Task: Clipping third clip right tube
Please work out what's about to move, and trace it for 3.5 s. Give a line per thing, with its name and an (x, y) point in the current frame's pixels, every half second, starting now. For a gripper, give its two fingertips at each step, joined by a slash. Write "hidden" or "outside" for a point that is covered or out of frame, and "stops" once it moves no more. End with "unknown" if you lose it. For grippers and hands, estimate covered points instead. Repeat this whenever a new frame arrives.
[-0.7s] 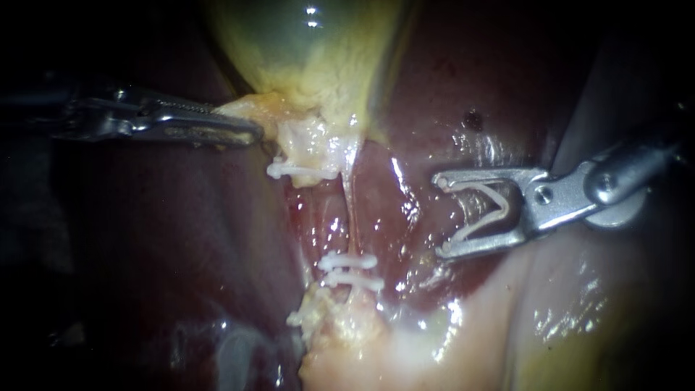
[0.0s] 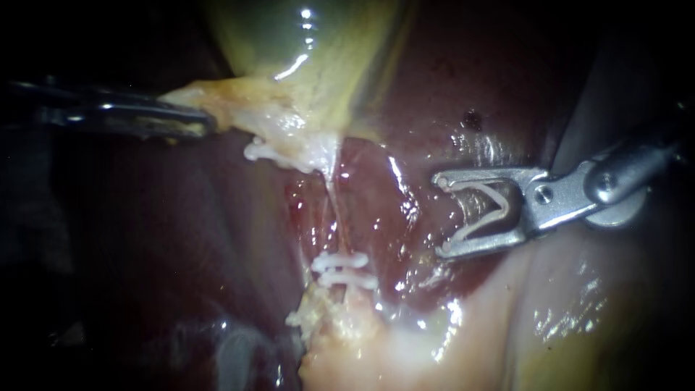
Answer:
white V-shaped surgical clip: (477, 212) (446, 210) (416, 207) (383, 204) (348, 201) (312, 197) (304, 197) (303, 199)
left gripper: (214, 118)/(210, 131) (208, 109)/(203, 123) (201, 100)/(197, 115) stops
right gripper: (435, 178)/(439, 253) (408, 178)/(406, 250) (380, 177)/(374, 247) (349, 176)/(340, 241) (316, 175)/(305, 234) (283, 173)/(271, 226) (270, 176)/(262, 227) (263, 181)/(259, 229)

